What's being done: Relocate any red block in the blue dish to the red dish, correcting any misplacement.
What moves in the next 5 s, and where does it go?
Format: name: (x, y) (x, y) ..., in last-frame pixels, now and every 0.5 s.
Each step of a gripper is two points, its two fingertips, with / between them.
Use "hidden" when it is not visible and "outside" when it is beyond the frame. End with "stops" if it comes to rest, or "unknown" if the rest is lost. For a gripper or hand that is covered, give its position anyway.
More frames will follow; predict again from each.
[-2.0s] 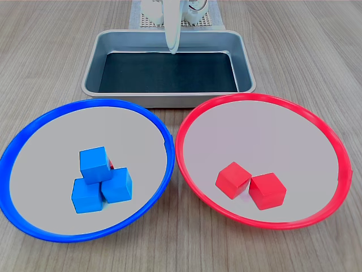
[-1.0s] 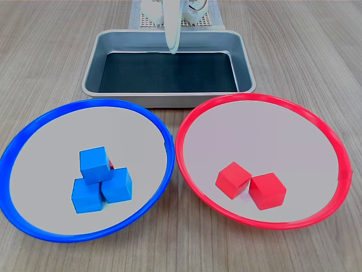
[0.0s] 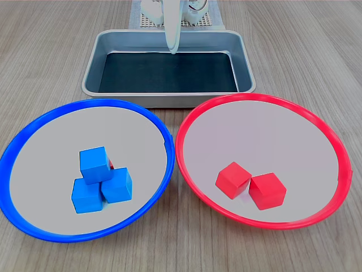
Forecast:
white robot gripper: (171, 49)/(174, 53) (168, 48)/(170, 52) (150, 31)/(151, 36) (111, 10)/(117, 14) (87, 52)/(111, 53) (64, 82)/(105, 82) (74, 118)/(118, 112) (61, 142)/(113, 135) (76, 159)/(118, 148) (80, 167)/(119, 160) (76, 169)/(115, 162)

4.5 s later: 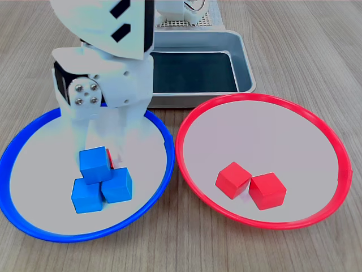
red block: (99, 163) hidden hidden hidden (83, 166) (85, 156) (86, 146) (83, 134) (121, 113) (196, 108) (247, 121)
blue block: (95, 165) (93, 166) (92, 167) (90, 167) (90, 167) (104, 164) (118, 161) stops
white robot gripper: (80, 167)/(119, 160) (76, 169)/(115, 162) (71, 172)/(111, 163) (67, 175)/(107, 165) (64, 174)/(103, 164) (65, 163)/(103, 154) (66, 152)/(103, 145) (60, 144)/(100, 130) (100, 126)/(128, 111) (185, 123)/(193, 108) (243, 137)/(238, 119)

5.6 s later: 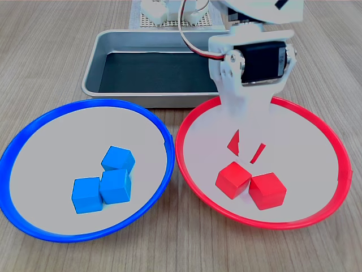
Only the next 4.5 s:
red block: (247, 145) (254, 155) (260, 161) stops
white robot gripper: (245, 162)/(242, 139) (253, 172)/(249, 149) (265, 171)/(253, 147) (284, 150)/(258, 129) (222, 75)/(221, 77) (175, 21)/(176, 27) (175, 23)/(178, 28) (175, 37)/(177, 41) (173, 44)/(176, 48) (173, 48)/(175, 52)

